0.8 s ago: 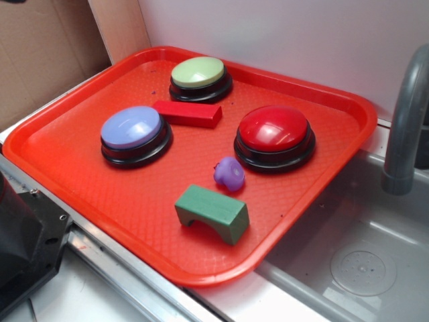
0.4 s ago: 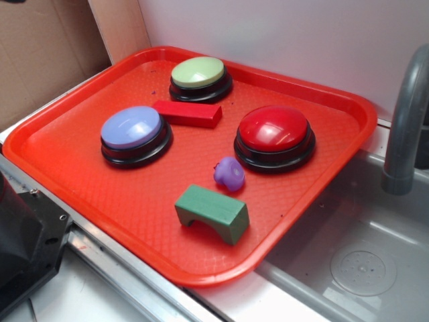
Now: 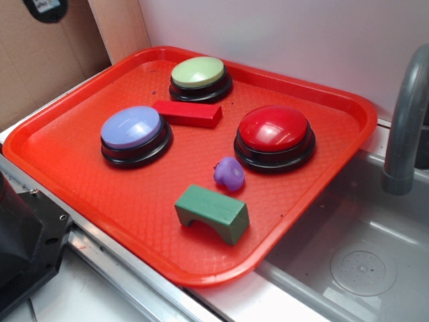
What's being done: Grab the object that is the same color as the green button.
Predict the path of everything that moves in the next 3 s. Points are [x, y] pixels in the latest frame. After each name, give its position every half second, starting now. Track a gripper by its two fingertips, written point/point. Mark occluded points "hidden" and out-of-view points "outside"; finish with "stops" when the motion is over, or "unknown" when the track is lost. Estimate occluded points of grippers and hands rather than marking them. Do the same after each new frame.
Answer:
green arch block: [212, 214] [212, 214] [212, 214] [212, 214] [212, 214] [208, 204] [190, 158]
robot's right gripper: outside/[68, 14] [153, 28]/[131, 67] [210, 112]/[164, 153] [235, 165]/[191, 206] [240, 200]/[200, 241] [241, 213]/[208, 246] [217, 158]/[194, 193]

